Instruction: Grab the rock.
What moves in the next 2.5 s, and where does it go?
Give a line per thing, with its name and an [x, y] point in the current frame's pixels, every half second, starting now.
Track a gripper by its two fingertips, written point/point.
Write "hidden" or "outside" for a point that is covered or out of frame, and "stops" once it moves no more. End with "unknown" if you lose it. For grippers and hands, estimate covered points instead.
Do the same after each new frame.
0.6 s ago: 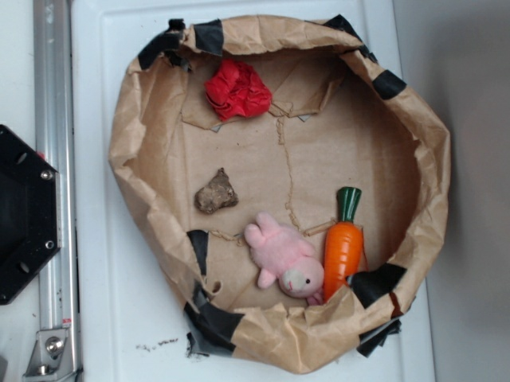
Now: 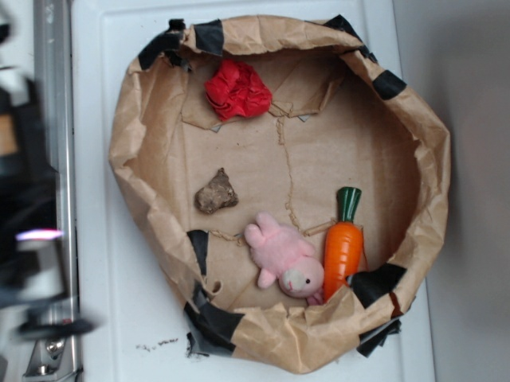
brown rock: [217, 193] [217, 193] hidden hidden hidden [265, 151]
black robot gripper: outside [229, 187]/[228, 101] [225, 204]/[227, 130] [220, 214]/[225, 154] [234, 201]/[241, 159] [268, 172]/[273, 127]

